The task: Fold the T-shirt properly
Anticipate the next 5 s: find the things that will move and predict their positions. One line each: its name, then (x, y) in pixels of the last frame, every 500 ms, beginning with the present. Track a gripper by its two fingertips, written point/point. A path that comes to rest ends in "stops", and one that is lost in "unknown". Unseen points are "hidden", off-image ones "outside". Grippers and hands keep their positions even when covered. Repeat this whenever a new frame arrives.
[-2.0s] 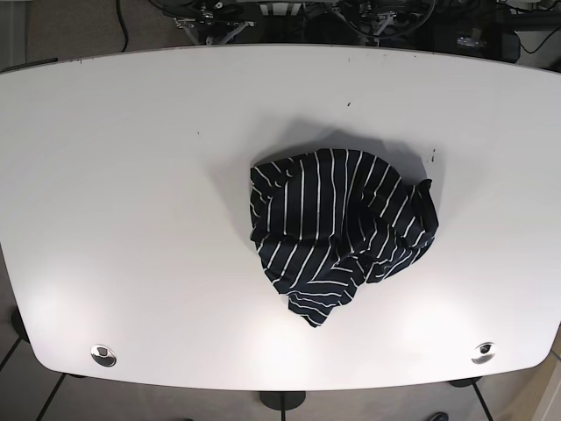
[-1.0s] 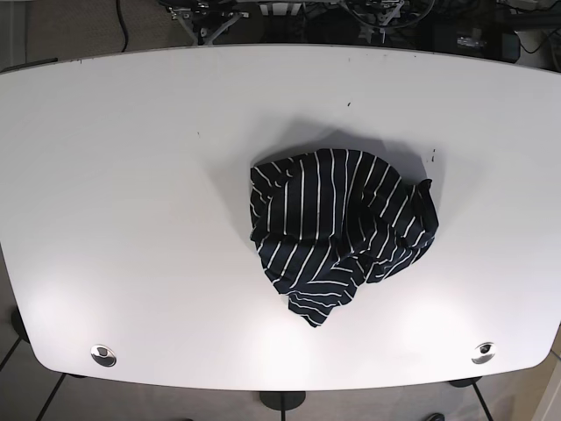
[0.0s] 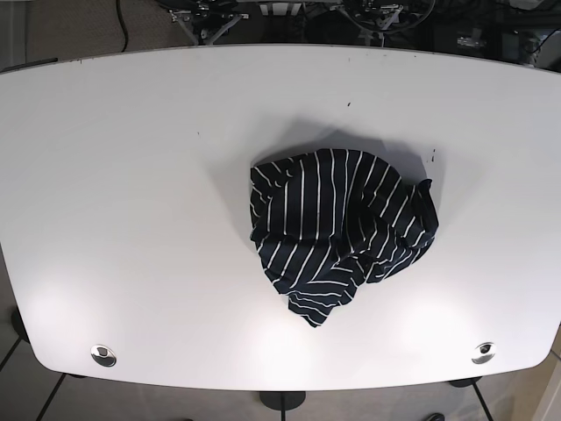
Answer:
navy T-shirt with white stripes: (337, 226) (337, 226) (337, 226) (337, 226) (337, 226) (337, 226) (337, 226) (337, 225) (336, 224) (332, 231) (321, 268)
robot's left gripper: (376, 15)/(352, 14) (385, 15)/(360, 14) outside (427, 12)/(393, 7) (434, 73)/(399, 70) (460, 123)/(407, 122) (481, 117)/(429, 119) (482, 113)/(432, 117) (482, 114)/(431, 119) (479, 123)/(428, 128) (445, 137)/(393, 134)
robot's right gripper: (223, 35)/(219, 35) (223, 28)/(219, 28) (210, 3)/(205, 3) (179, 10)/(173, 11) (165, 107)/(159, 108) (243, 192)/(203, 206) (396, 189)/(370, 223) (404, 221)/(381, 251) (393, 189)/(373, 218) (388, 218)/(386, 219) (348, 359)/(346, 361)

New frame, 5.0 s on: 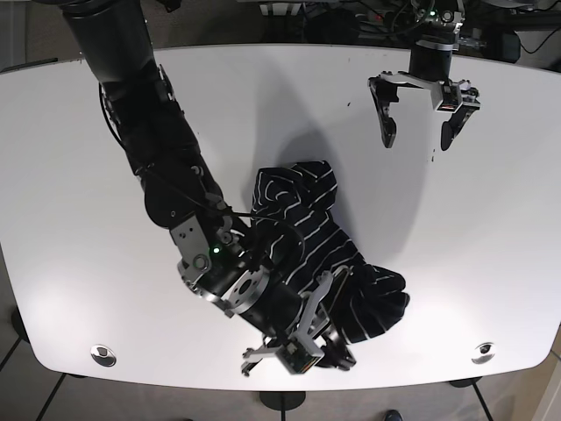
navy T-shirt with white stripes: (321, 268) (318, 260) (316, 252) (318, 254) (326, 272) (331, 295) (316, 294) (290, 280) (264, 266) stops
robot's left gripper: (445, 137)/(393, 134) (421, 163)/(370, 156) (411, 150)/(361, 144) (411, 150)/(362, 144) (378, 154)/(331, 144) (343, 184)/(300, 166) (372, 238)/(370, 237) (519, 417)/(516, 417) (470, 200)/(469, 200) (417, 262)/(376, 245) (362, 281)/(327, 279)
robot's right gripper: (348, 359)/(346, 361) (327, 367)/(303, 384) (331, 295)/(287, 311) (323, 287)/(319, 289) (352, 349)/(348, 351) (363, 359)/(359, 362) outside outside (204, 247)/(200, 247) (204, 230)/(200, 230) (204, 230)/(200, 230)

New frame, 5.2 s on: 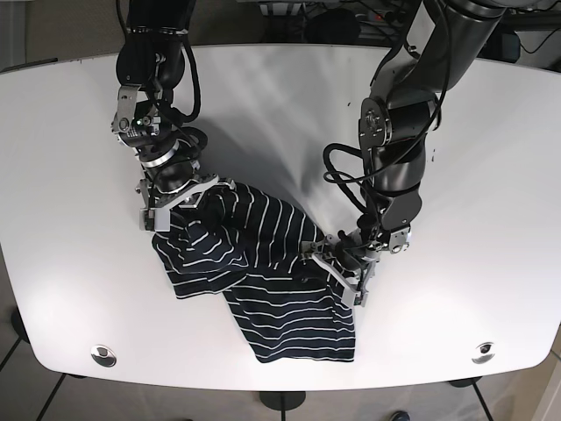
navy T-shirt with white stripes: (260, 265) (291, 258) (322, 251) (339, 291) (345, 230) (353, 177) (355, 174) (342, 204) (320, 255) (313, 266) (330, 219)
robot's left gripper: (338, 281)/(304, 280) (383, 281)/(382, 281) (472, 261)/(471, 261) (552, 393)/(550, 393) (473, 172)/(471, 171) (474, 130)/(473, 130) (474, 130)/(473, 130) (474, 131)/(473, 130) (484, 184)/(483, 184) outside (487, 199)/(486, 198)
robot's right gripper: (207, 232)/(203, 232) (207, 237)/(203, 237) (217, 277)/(213, 277) (213, 415)/(210, 414) (201, 203)/(198, 202) (254, 168)/(207, 181) (294, 195)/(248, 213) (269, 186)/(267, 187) (210, 298)/(207, 298) outside (136, 236)/(134, 235)

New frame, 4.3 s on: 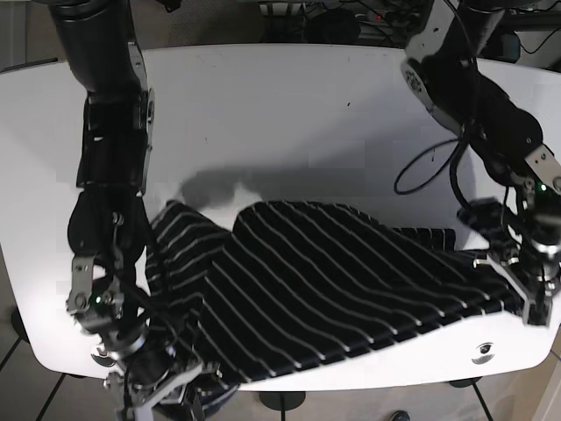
navy T-shirt with white stripes: (307, 285) (323, 238) (339, 190) (337, 179) (337, 179) (337, 179) (337, 178) (337, 178) (341, 192) (342, 308) (332, 364)
robot's left gripper: (530, 322)/(528, 322) (540, 296)/(539, 296) (455, 121)/(454, 120) (475, 106)/(444, 96) (485, 175)/(453, 166) (514, 264)/(479, 279) (483, 251)/(446, 253) (450, 249)/(450, 249) (489, 232)/(488, 232) (527, 418)/(526, 418) outside
robot's right gripper: outside (151, 368)/(148, 368) (150, 142)/(148, 141) (172, 131)/(129, 125) (146, 171)/(109, 158) (146, 166)/(141, 164) (146, 172)/(141, 170) (144, 177)/(142, 176) (136, 181)/(134, 180) (112, 380)/(109, 380) outside

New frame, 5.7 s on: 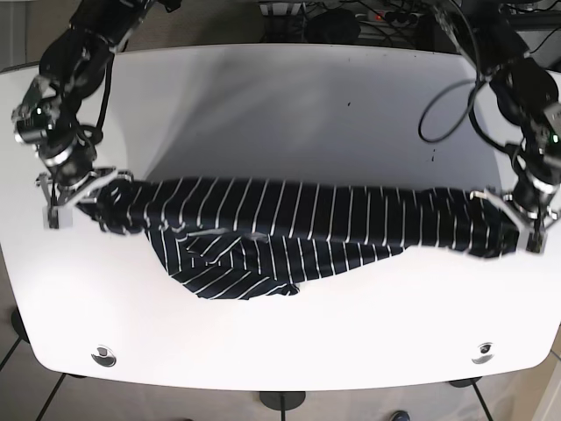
navy T-shirt with white stripes: (298, 228) (307, 219) (296, 331) (286, 336) (295, 233) (301, 188) (317, 157) (337, 142) (342, 141) (342, 141) (334, 140)
robot's left gripper: (505, 251)/(505, 251) (475, 278)/(474, 278) outside (497, 376)/(496, 376) (478, 225)/(477, 225) (486, 159)/(485, 159) (540, 113)/(508, 108) outside/(531, 104) outside/(541, 94) outside/(539, 86) (539, 89)/(535, 88)
robot's right gripper: (106, 217)/(103, 217) (118, 236)/(114, 236) outside (93, 353)/(89, 353) (108, 179)/(105, 179) (120, 122)/(117, 122) (140, 81)/(109, 83) (146, 75)/(116, 86) (150, 74)/(120, 85) (185, 44)/(157, 57) (159, 55)/(157, 56)

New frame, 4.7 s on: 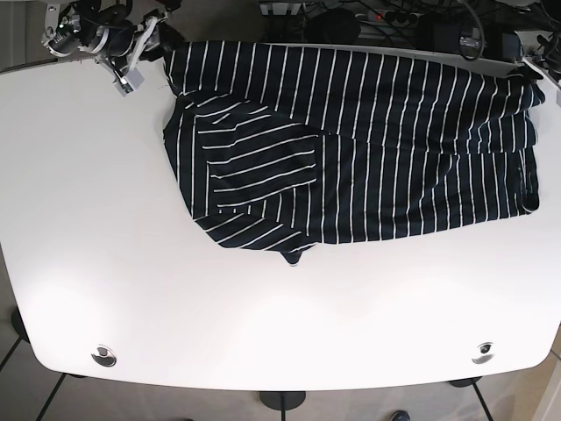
navy T-shirt with white stripes: (342, 141) (329, 139) (329, 139) (329, 139) (329, 139) (329, 139) (328, 143) (318, 154) (306, 141) (302, 116) (302, 116)
robot's left gripper: (553, 85)/(534, 85) (546, 100)/(542, 100) (559, 106)/(534, 102) (544, 227)/(518, 221) (549, 226)/(526, 232) (539, 201)/(508, 215) (515, 211)/(514, 211) (512, 245)/(511, 245) (511, 204)/(510, 204) (510, 169)/(506, 169) (510, 199)/(479, 192)
robot's right gripper: (176, 49)/(162, 56) (139, 64)/(137, 65) (125, 74)/(91, 89) (169, 210)/(129, 221) (203, 224)/(178, 229) (198, 226)/(196, 226) (198, 226)/(195, 226) (173, 253)/(170, 253) (136, 185)/(134, 186) (141, 126)/(132, 128) (171, 176)/(127, 183)

